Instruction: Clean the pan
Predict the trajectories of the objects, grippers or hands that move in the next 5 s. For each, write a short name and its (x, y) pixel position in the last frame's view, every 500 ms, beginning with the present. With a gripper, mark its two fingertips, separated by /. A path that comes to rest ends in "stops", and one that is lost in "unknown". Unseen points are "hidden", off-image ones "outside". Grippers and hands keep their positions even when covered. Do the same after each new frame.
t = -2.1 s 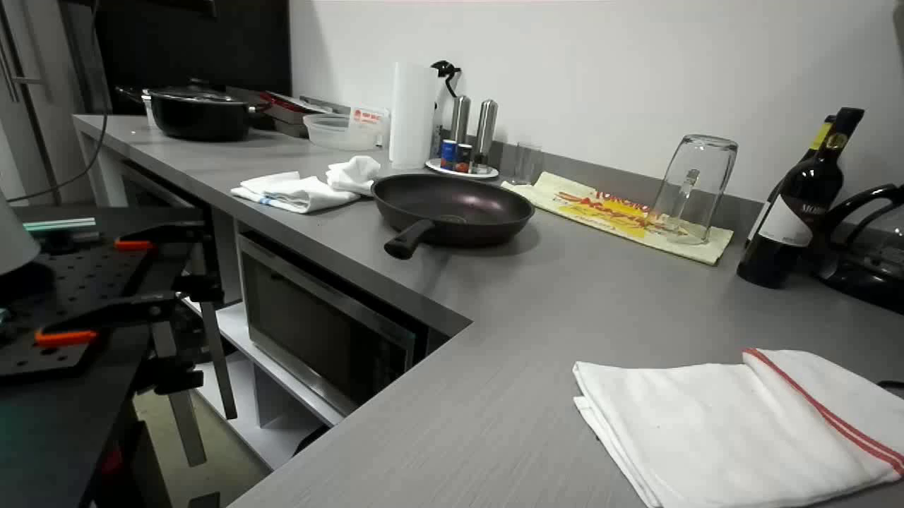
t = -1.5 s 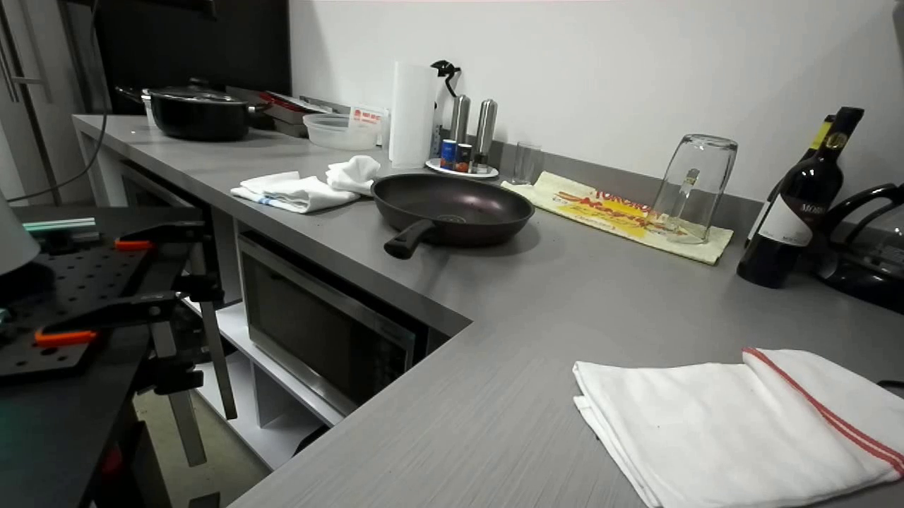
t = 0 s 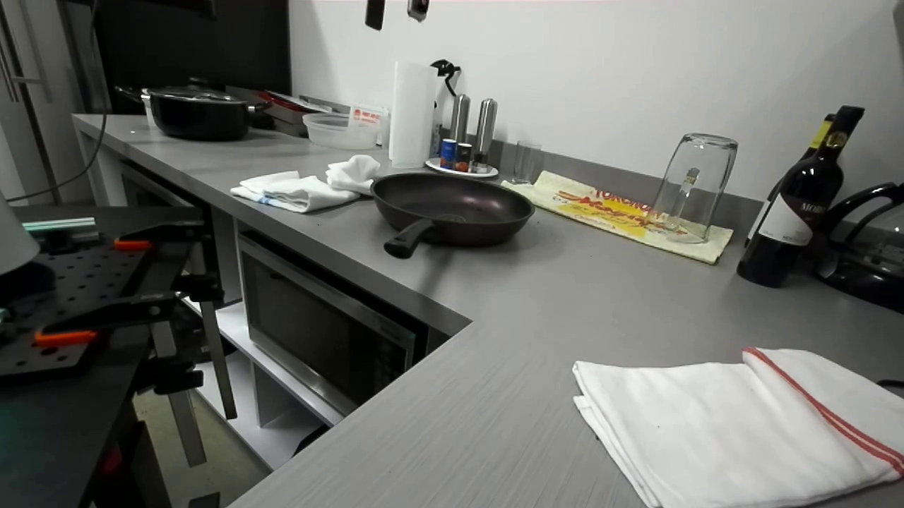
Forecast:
crumpled white cloth: (356, 176) (356, 176) (356, 176) (356, 176) (356, 176) (356, 176) (356, 177) (357, 178) (360, 178) (372, 170) (403, 150)
gripper: (418, 18)/(378, 29) (438, 88)/(392, 91) (456, 133)/(410, 132) (444, 150)/(402, 148) (422, 137)/(382, 135) (399, 153)/(361, 148) (384, 176)/(346, 169) (383, 182)/(352, 175) (375, 180)/(364, 178) (379, 165)/(376, 165) (405, 133)/(402, 133)

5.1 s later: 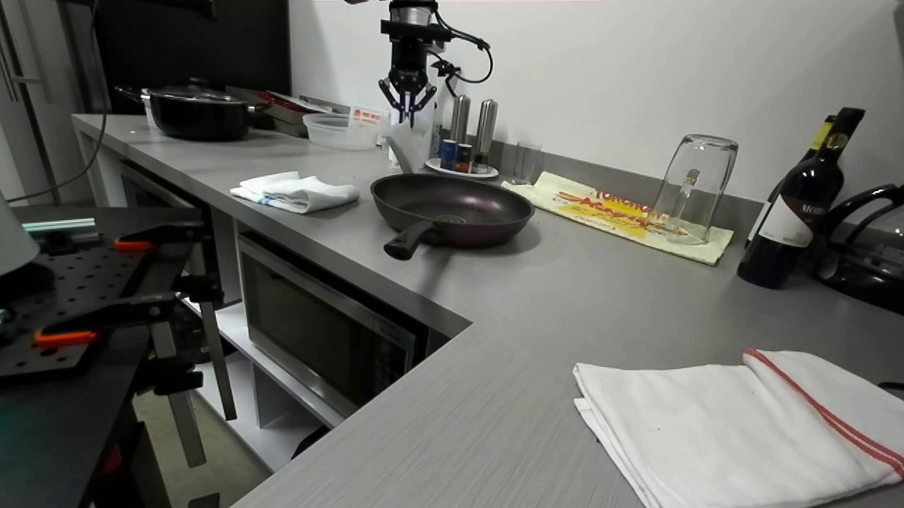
crumpled white cloth: (407, 147) (410, 156) (413, 166) (418, 175) (427, 182) (436, 190) (452, 199) (482, 210) (495, 213) (468, 195) (440, 178)
gripper: (409, 130)/(407, 130) (433, 129)/(430, 129) (427, 145)/(425, 145) (417, 167)/(414, 166) (426, 180)/(423, 179) (435, 194)/(432, 193) (441, 211)/(439, 210) (479, 224)/(476, 223) (517, 230)/(513, 229) (529, 174)/(526, 174) (470, 147)/(467, 147)

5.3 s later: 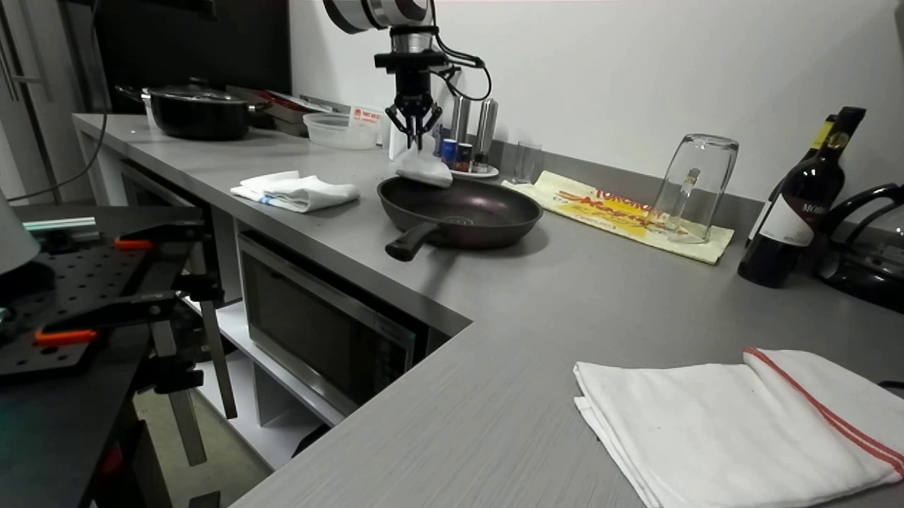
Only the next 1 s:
crumpled white cloth: (421, 167) (397, 171) (373, 175)
gripper: (417, 154)/(414, 154) (373, 163)/(370, 163) (376, 165)/(371, 165)

